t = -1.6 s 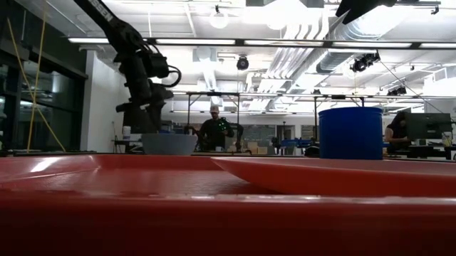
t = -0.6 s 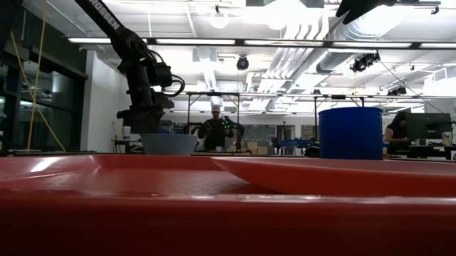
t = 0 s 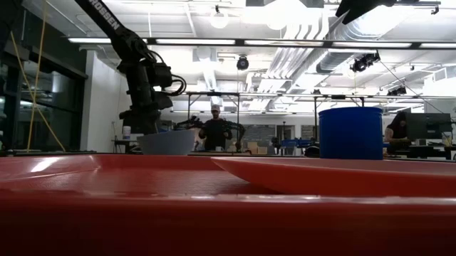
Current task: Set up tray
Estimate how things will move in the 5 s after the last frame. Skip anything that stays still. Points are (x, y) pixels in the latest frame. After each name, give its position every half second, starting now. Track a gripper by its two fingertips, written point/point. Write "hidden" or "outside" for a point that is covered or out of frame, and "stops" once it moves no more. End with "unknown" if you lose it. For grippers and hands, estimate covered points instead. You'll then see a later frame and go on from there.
gray bowl: (166, 143) (174, 96) (183, 48) (191, 1) hidden (339, 38) (356, 46) (371, 70) (383, 87) (390, 71) (396, 102)
robot's left gripper: (152, 138)/(153, 137) (170, 122)/(170, 122) (184, 51)/(184, 51) outside outside (288, 58)/(288, 57) (300, 74)/(300, 73) (321, 95)/(321, 95) (331, 88)/(334, 84) (339, 90)/(342, 87) (346, 103)/(349, 99)
robot's right gripper: (336, 18)/(342, 23) (336, 18)/(342, 23) (336, 18)/(342, 23) (338, 20)/(344, 25) (352, 30)/(357, 33) (378, 36)/(385, 37) (382, 32)/(390, 34) stops

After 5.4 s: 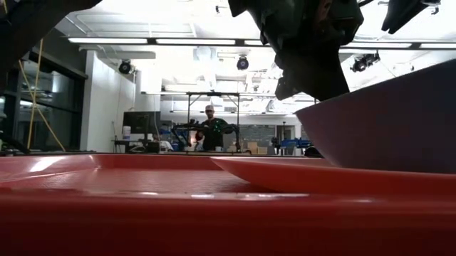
robot's left gripper: (342, 107)/(346, 102) (340, 110)/(349, 98) (325, 67)/(331, 56) (240, 62)/(243, 61) (205, 13)/(206, 15) outside (136, 8)/(136, 8) (124, 2)/(124, 1) (124, 2)/(123, 1) (124, 1)/outside outside
robot's right gripper: (384, 33)/(390, 34) (384, 33)/(390, 34) (384, 33)/(390, 34) (385, 33)/(394, 34) (401, 68)/(415, 68) (398, 98)/(416, 103) (364, 84)/(378, 93) (338, 84)/(352, 93) (339, 117)/(357, 124) (348, 121)/(367, 127) (351, 123)/(368, 128)

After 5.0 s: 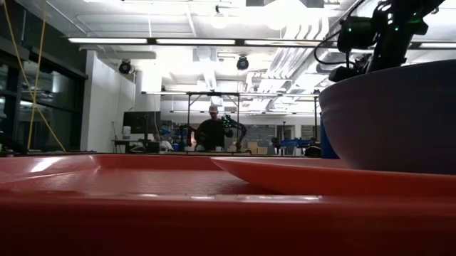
robot's right gripper: (351, 123)/(368, 128) (343, 131)/(358, 137) (347, 150)/(369, 157) (343, 159)/(364, 166) (334, 155)/(354, 163) (333, 158)/(353, 166) (334, 166)/(352, 173) (339, 169)/(347, 171) (342, 170)/(343, 170) (328, 147)/(328, 147) (306, 101)/(306, 101)

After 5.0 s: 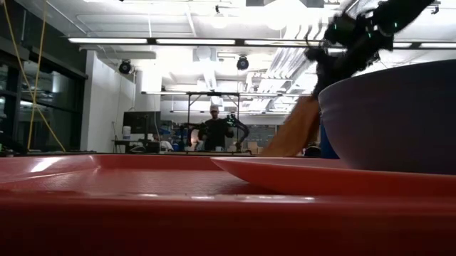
orange cloth napkin: (295, 131) (290, 82) (255, 47) (211, 37) (166, 27) (135, 38) (113, 64) (91, 89) (125, 117) (127, 134) (123, 136)
robot's right gripper: (306, 101)/(306, 101) (295, 42)/(295, 42) (265, 6)/(265, 6) outside outside outside outside outside (145, 33)/(145, 33) (146, 79)/(146, 79) (148, 84)/(148, 84)

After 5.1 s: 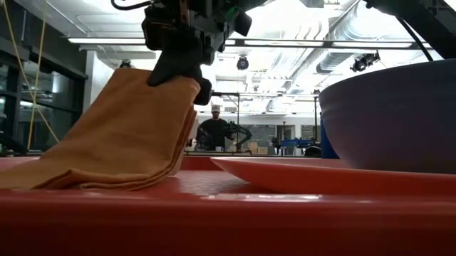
orange cloth napkin: (123, 137) (107, 173) stops
robot's left gripper: outside outside outside outside (116, 8)/(114, 7) outside (98, 1)/outside stops
robot's right gripper: (148, 84)/(148, 84) (148, 88)/(154, 104) (148, 82)/(148, 84) (239, 94)/(239, 94) (339, 82)/(339, 82) (372, 129)/(372, 129) (369, 142)/(372, 142) (360, 146)/(380, 148) (369, 164)/(386, 164) (370, 173)/(387, 172) (373, 173)/(381, 172)

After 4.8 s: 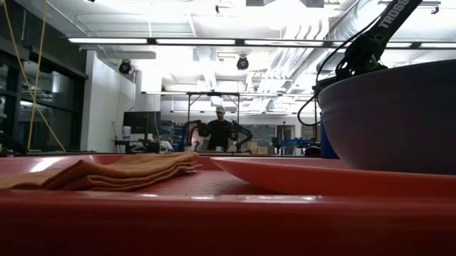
black-handled knife: hidden hidden hidden (353, 70) (346, 29) (349, 6) hidden (104, 16) (119, 73) (122, 84) (120, 128)
robot's right gripper: (371, 173)/(383, 172) (375, 173)/(378, 173) (364, 150)/(367, 151) (361, 82)/(363, 84) (375, 24)/(377, 27) outside outside (79, 13)/(84, 18) (129, 76)/(134, 79) (126, 95)/(132, 98) (121, 128)/(126, 131)

